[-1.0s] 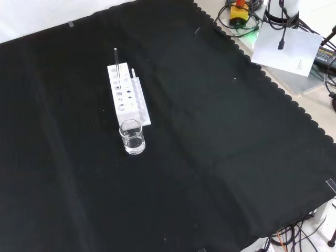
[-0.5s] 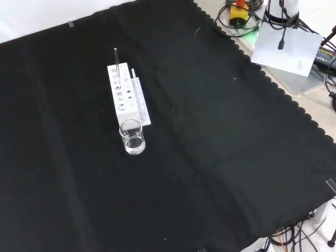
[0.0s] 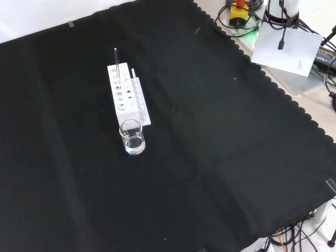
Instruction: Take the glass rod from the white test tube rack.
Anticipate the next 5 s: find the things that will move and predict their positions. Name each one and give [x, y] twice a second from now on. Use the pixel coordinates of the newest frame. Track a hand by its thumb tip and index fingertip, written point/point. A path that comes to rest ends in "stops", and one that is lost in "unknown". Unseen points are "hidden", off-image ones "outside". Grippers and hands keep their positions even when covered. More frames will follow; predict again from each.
white robot hand: outside outside outside outside [139, 11]/[93, 1] [134, 19]/[88, 7] [129, 25]/[85, 14] [125, 43]/[83, 36] [125, 48]/[86, 43] [128, 50]/[89, 47] [127, 52]/[94, 52]

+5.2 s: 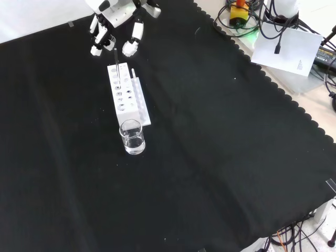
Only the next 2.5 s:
glass rod: [119, 78] [119, 78] [119, 78] [119, 78] [118, 71] [115, 46]
white robot hand: [127, 53]/[96, 54] [124, 58]/[103, 60] [122, 59]/[108, 60] [121, 58]/[113, 59] [121, 49]/[112, 51] [121, 22]/[111, 22]

